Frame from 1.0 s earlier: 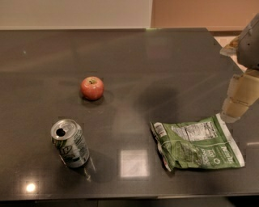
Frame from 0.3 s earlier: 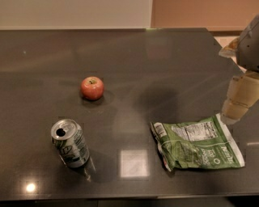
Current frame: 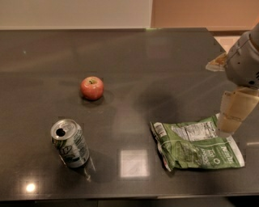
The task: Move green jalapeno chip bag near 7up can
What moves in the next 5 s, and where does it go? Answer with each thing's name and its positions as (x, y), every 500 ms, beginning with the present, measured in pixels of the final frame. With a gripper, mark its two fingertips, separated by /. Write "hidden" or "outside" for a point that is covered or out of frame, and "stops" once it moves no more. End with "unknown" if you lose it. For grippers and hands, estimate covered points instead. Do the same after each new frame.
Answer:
green jalapeno chip bag: (197, 145) (197, 145) (197, 145) (197, 145) (197, 145) (197, 144) (195, 144) (194, 143) (189, 136) (177, 126) (164, 124)
robot gripper: (207, 68)/(222, 135) (197, 80)/(218, 146) (190, 90)/(213, 157) (184, 100)/(208, 168) (181, 106)/(205, 174) (180, 112)/(200, 172) (179, 121)/(192, 160) (179, 131)/(184, 148) (174, 129)/(176, 139) (162, 118)/(164, 128) (150, 116)/(152, 126)

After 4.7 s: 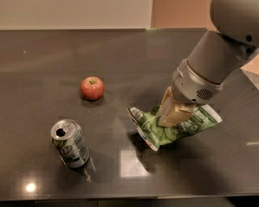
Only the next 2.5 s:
green jalapeno chip bag: (172, 122) (160, 125) (147, 127) (139, 134) (138, 142) (140, 148)
robot gripper: (158, 115)/(160, 124) (146, 117)/(148, 127) (134, 120)/(136, 129) (125, 125)/(128, 136) (122, 126)/(127, 143) (121, 125)/(127, 148)

